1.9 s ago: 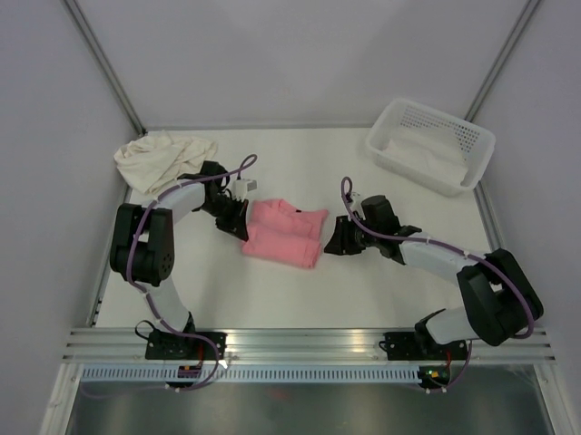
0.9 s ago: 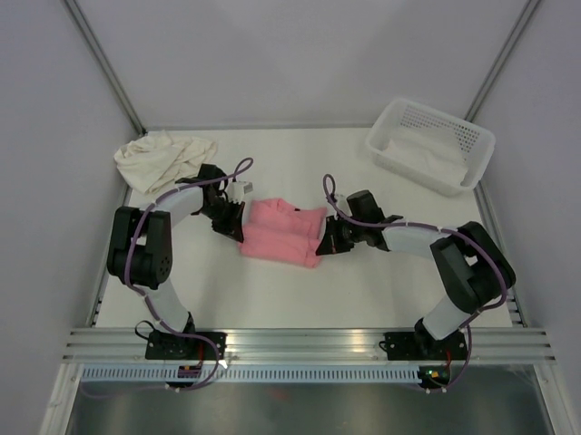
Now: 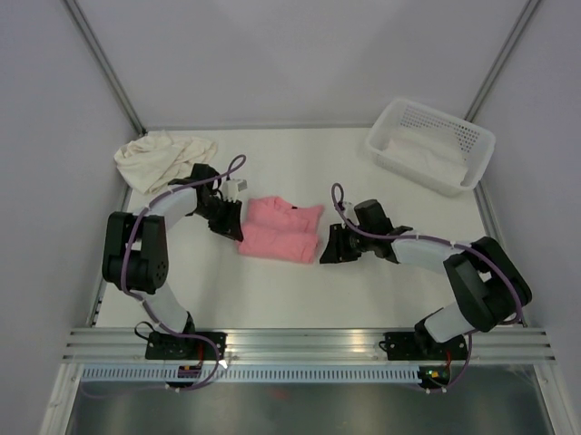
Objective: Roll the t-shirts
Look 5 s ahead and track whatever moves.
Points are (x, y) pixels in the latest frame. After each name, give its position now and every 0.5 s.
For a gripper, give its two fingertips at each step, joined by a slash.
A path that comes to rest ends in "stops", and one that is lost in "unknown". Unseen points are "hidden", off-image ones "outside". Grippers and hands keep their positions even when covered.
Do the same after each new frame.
robot's left gripper: (239, 238)/(242, 239) (232, 240)/(240, 243) (243, 247)/(243, 247) (242, 243)/(242, 243) (242, 240)/(242, 240) (244, 240)/(245, 241) (233, 238)/(240, 245) (247, 243)/(249, 260) (251, 237)/(251, 250) (251, 243)/(251, 243) (248, 254)/(248, 254)
robot's right gripper: (320, 261)/(326, 260) (306, 259)/(311, 258) (308, 256)/(308, 256) (319, 245)/(319, 245) (325, 243)/(325, 243) (320, 251)/(320, 251) (322, 239)/(328, 235) (325, 236)/(333, 224) (310, 255)/(317, 235) (307, 254)/(311, 236) (308, 251)/(308, 251)

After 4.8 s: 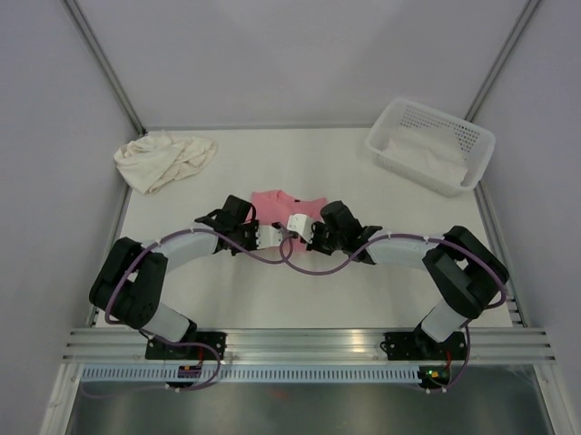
pink t-shirt: (285, 222) (281, 246) (281, 258) (279, 255) (278, 252) (276, 250) (274, 248) (272, 247) (271, 247) (270, 244) (268, 240)
robot's left gripper: (249, 243)/(249, 243) (246, 270)/(246, 270) (243, 246)/(245, 253) (246, 241)/(251, 250) (244, 249)/(244, 249) (243, 247)/(243, 247) (241, 246)/(241, 246) (240, 247)/(240, 247) (240, 247)/(240, 247) (239, 243)/(239, 243) (238, 234)/(238, 234)
robot's right gripper: (309, 242)/(309, 242) (312, 263)/(312, 263) (313, 258)/(313, 258) (310, 246)/(312, 244) (310, 239)/(315, 238) (319, 197)/(341, 188) (342, 171)/(369, 171) (304, 223)/(326, 222) (289, 229)/(308, 230) (277, 222)/(294, 222) (266, 225)/(281, 224)

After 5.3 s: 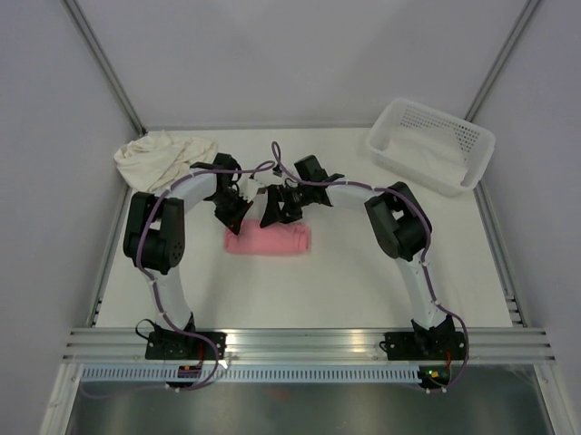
pink t-shirt: (267, 237) (264, 243) (263, 243) (274, 223) (291, 202) (299, 196) (315, 195) (331, 188) (348, 177) (368, 145) (402, 127)
robot's left gripper: (237, 233)/(237, 233) (238, 230)/(238, 230) (237, 219)/(241, 222) (236, 187)/(240, 190) (234, 187)/(238, 189) (234, 189)/(238, 191) (231, 186)/(235, 189) stops
robot's right gripper: (262, 227)/(276, 226) (261, 241)/(267, 241) (262, 244)/(264, 244) (272, 225)/(274, 226) (290, 202)/(292, 202) (297, 195)/(299, 195) (316, 197)/(318, 196) (329, 185)/(331, 183) (342, 178)/(344, 176) (354, 148)/(356, 145) (410, 113)/(413, 111)

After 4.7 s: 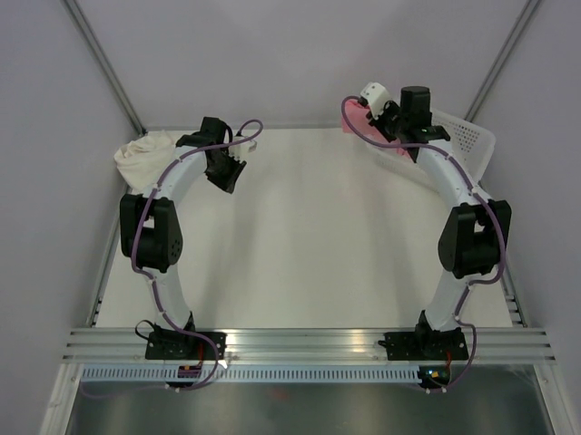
pink t-shirt: (378, 129) (425, 126) (428, 134) (431, 140) stops
robot's left gripper: (228, 189)/(233, 191) (226, 189)/(230, 192) (220, 195)/(224, 198) (220, 197)/(224, 200) (220, 198)/(224, 201) (220, 198)/(225, 201) (220, 206)/(224, 209) stops
robot's right gripper: (379, 125)/(382, 122) (425, 121)/(428, 118) (429, 131)/(431, 129) (426, 140)/(438, 128) (441, 108)/(448, 107) (422, 106)/(422, 106) (420, 116)/(420, 116) (404, 115)/(404, 115) (420, 98)/(420, 98) (458, 130)/(458, 130) (456, 149)/(456, 149)

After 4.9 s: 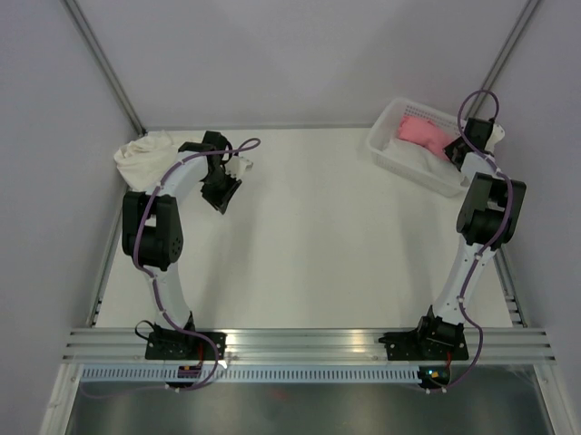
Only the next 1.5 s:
robot's left gripper: (220, 209)/(224, 212) (219, 204)/(223, 207) (215, 207)/(220, 210) (208, 227)/(213, 230)
robot's right gripper: (452, 153)/(452, 153) (455, 137)/(472, 151) (429, 144)/(458, 157) (402, 211)/(431, 221)

